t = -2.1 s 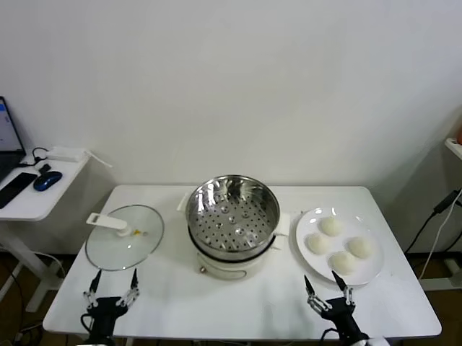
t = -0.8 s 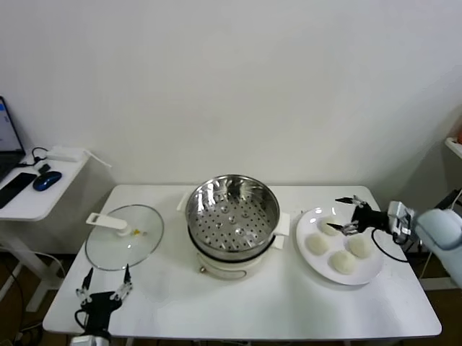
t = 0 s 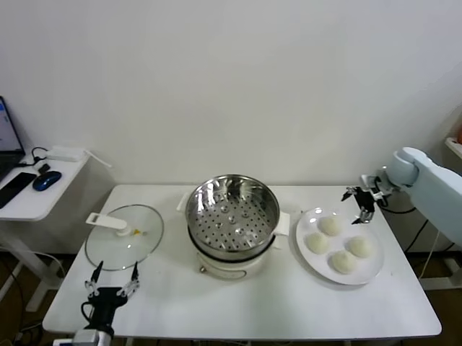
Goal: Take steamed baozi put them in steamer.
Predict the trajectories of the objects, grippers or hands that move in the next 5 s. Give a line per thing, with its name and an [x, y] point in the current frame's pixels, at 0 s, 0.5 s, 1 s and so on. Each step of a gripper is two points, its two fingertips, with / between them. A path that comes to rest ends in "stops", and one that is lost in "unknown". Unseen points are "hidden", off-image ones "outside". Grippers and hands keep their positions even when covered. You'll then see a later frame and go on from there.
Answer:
white baozi: [330, 226] [330, 226] [330, 226] [330, 226] [329, 225] [329, 216] [323, 198] [297, 174] [250, 181] [239, 190] [228, 199]
robot's right gripper: [343, 200]/[352, 223] [333, 207]/[342, 229] [329, 211]/[338, 233] [329, 215]/[337, 236] [328, 217]/[334, 234] [328, 212]/[334, 228] [320, 186]/[331, 202] [282, 162]/[300, 176] [236, 178]/[257, 186] [220, 192]/[240, 196] [217, 198]/[238, 201]

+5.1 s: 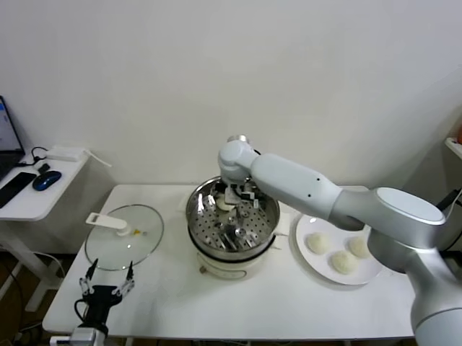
white baozi: [318, 243] [318, 243] [318, 243] [318, 243] [318, 243] [318, 243] [318, 243] [317, 242] [317, 241] [312, 219] [289, 195]
robot's left gripper: [96, 257]/[130, 259] [96, 258]/[130, 259] [96, 257]/[130, 259] [100, 255]/[134, 256] [101, 255]/[136, 256] [97, 256]/[132, 257] [96, 256]/[131, 257] [96, 257]/[130, 257] [95, 256]/[130, 256] [95, 253]/[130, 254] [97, 249]/[132, 249]
robot's right gripper: [218, 198]/[239, 201] [217, 198]/[241, 201] [220, 187]/[246, 192] [277, 177]/[298, 198] [321, 203]/[329, 229] [325, 222]/[329, 246] [318, 227]/[322, 250] [318, 231]/[321, 252] [318, 233]/[320, 248] [314, 210]/[317, 226] [291, 183]/[294, 200]

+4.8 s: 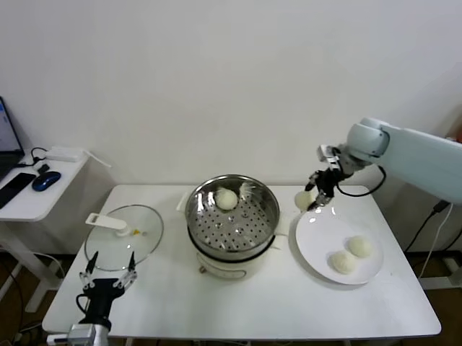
white baozi: [305, 200] [265, 188] [243, 201] [220, 214] [207, 223] stops
robot's left gripper: [96, 250]/[132, 250] [97, 246]/[133, 245] [91, 242]/[128, 241] [90, 243]/[128, 241] [89, 245]/[126, 243] [89, 244]/[126, 242] [89, 243]/[127, 241] [94, 241]/[131, 240] [94, 247]/[131, 246] [93, 252]/[129, 251] [93, 252]/[129, 251]
robot's right gripper: [304, 191]/[307, 207] [262, 181]/[265, 197] [222, 196]/[225, 212] [208, 210]/[212, 226] [205, 215]/[209, 231] [207, 208]/[213, 231] [235, 190]/[244, 214] [304, 194]/[314, 220] [331, 229]/[340, 255] [339, 244]/[349, 269] [341, 247]/[350, 272]

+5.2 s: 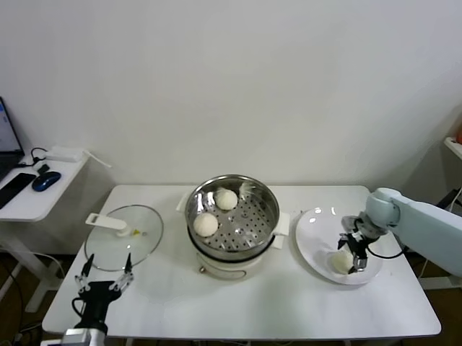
white baozi: [344, 262] [343, 262] [342, 254] [327, 222] [290, 193] [253, 201] [235, 224] [233, 236] [236, 240] [237, 239] [238, 236]
robot's right gripper: [340, 248]/[349, 273] [340, 251]/[348, 272] [339, 248]/[347, 268] [324, 216]/[336, 236] [280, 181]/[303, 196] [239, 194]/[265, 197] [220, 225]/[245, 223] [222, 237]/[247, 233] [226, 240]/[252, 236] [225, 241]/[254, 235] [232, 221]/[261, 220]

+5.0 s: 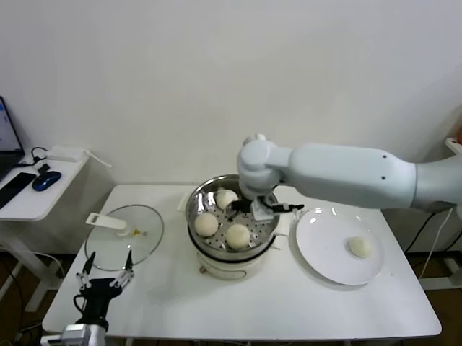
white baozi: [360, 247] [360, 247] [360, 247] [360, 247] [360, 247] [360, 246] [360, 246] [358, 237] [323, 207] [280, 186] [254, 193]
robot's left gripper: [93, 250]/[129, 249] [97, 246]/[132, 245] [101, 245]/[136, 245] [99, 247]/[134, 247] [100, 248]/[135, 248] [99, 250]/[134, 249] [99, 250]/[134, 249] [99, 249]/[134, 248] [102, 247]/[137, 247] [103, 246]/[138, 246] [100, 247]/[135, 247]
robot's right gripper: [232, 221]/[261, 220] [270, 193]/[294, 213] [332, 198]/[342, 224] [360, 226]/[367, 252] [368, 232]/[375, 256] [359, 235]/[366, 259] [359, 237]/[364, 258] [359, 234]/[363, 253] [334, 202]/[338, 222] [279, 172]/[284, 192] [251, 185]/[257, 205]

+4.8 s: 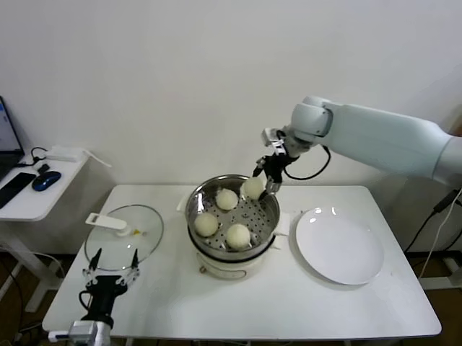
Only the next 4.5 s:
white baozi: [254, 187] [254, 203] [256, 208] stops
robot's right gripper: [257, 177]/[263, 198] [254, 192]/[259, 212] [256, 199]/[261, 218] [256, 200]/[262, 220] [254, 195]/[261, 218] [258, 171]/[262, 196] [280, 158]/[273, 184] [300, 161]/[280, 182] [320, 191]/[295, 203] [326, 226]/[299, 233]

